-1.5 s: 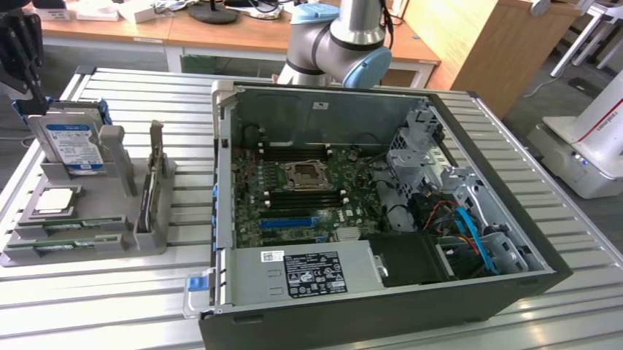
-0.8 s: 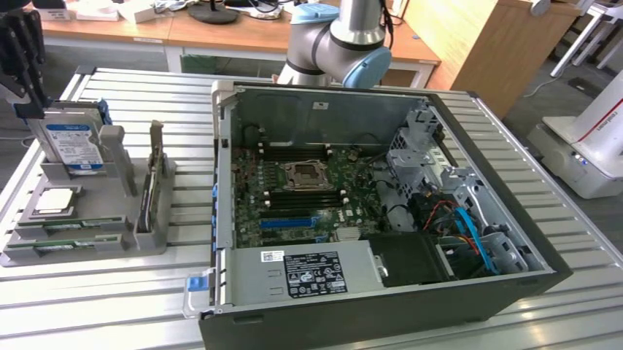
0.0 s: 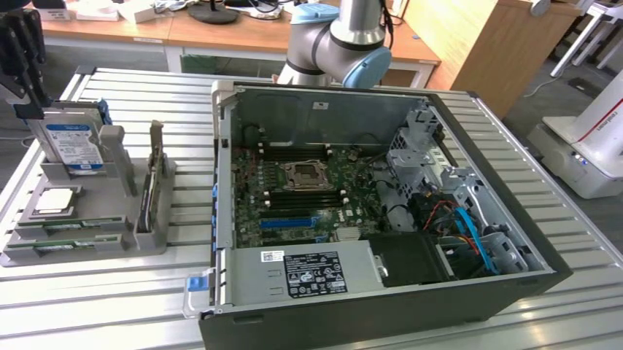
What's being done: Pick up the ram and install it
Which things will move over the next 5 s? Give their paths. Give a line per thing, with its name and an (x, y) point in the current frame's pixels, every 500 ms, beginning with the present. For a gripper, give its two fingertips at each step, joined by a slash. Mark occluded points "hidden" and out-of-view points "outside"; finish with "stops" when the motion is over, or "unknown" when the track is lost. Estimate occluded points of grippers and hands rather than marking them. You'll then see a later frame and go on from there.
black robot gripper: (32, 118)/(38, 112) (31, 118)/(37, 112) (30, 119)/(36, 113) (31, 120)/(36, 114) (31, 122)/(37, 116) (32, 123)/(38, 117) (33, 125)/(39, 119) (35, 126)/(40, 120) (35, 127)/(41, 121) stops

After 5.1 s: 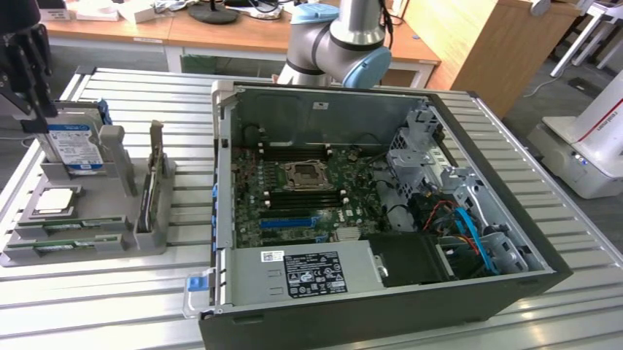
black robot gripper: (37, 131)/(43, 125) (39, 135)/(45, 129) (42, 139)/(48, 133) (45, 145)/(50, 138) (48, 150)/(53, 143) (51, 155)/(56, 148) (54, 160)/(59, 154) (56, 165)/(61, 158) (58, 170)/(63, 163) (61, 174)/(65, 167) (63, 178)/(67, 171)

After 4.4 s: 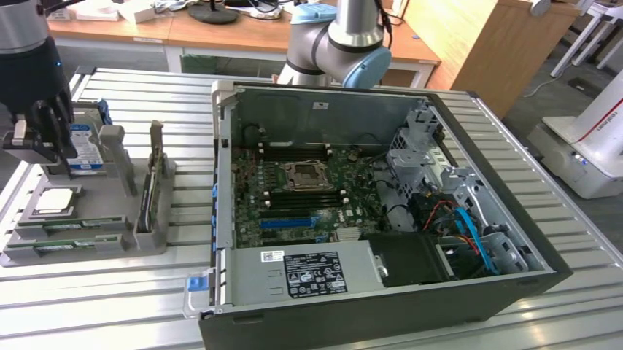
black robot gripper: (60, 173)/(64, 166) (62, 177)/(66, 170) (65, 181)/(68, 175) (67, 186)/(71, 179) (69, 190)/(73, 183) (71, 193)/(75, 187) (71, 194)/(75, 187) (70, 197)/(74, 190) (68, 200)/(72, 193) (65, 204)/(69, 198) (63, 209)/(67, 202)

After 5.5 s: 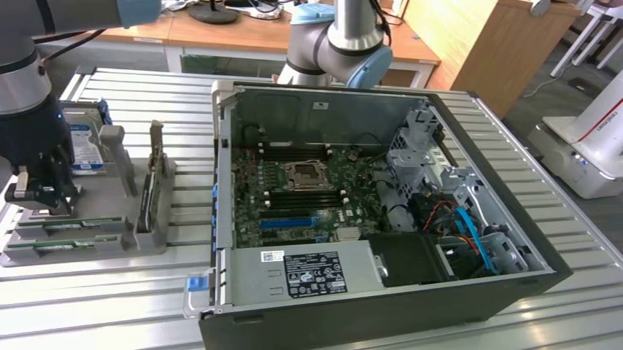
black robot gripper: (60, 214)/(64, 207) (59, 219)/(62, 212) (57, 224)/(61, 217) (55, 228)/(59, 222) (55, 230)/(59, 223) (55, 231)/(59, 224) (56, 232)/(60, 225) (56, 233)/(60, 226) (58, 235)/(62, 228) stops

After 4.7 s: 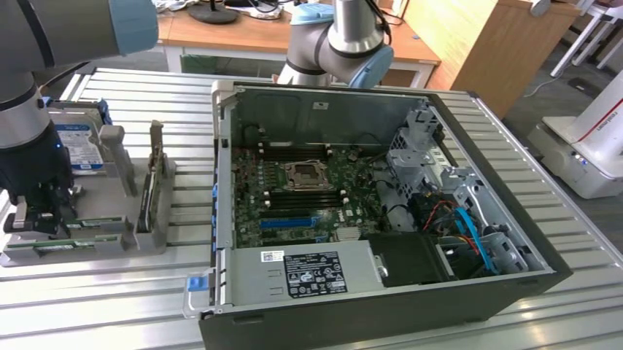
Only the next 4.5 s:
black robot gripper: (60, 238)/(64, 231) (59, 241)/(63, 234) (59, 243)/(63, 236) (61, 244)/(65, 237) (63, 246)/(66, 239) (64, 247)/(68, 240) (66, 247)/(69, 241) stops

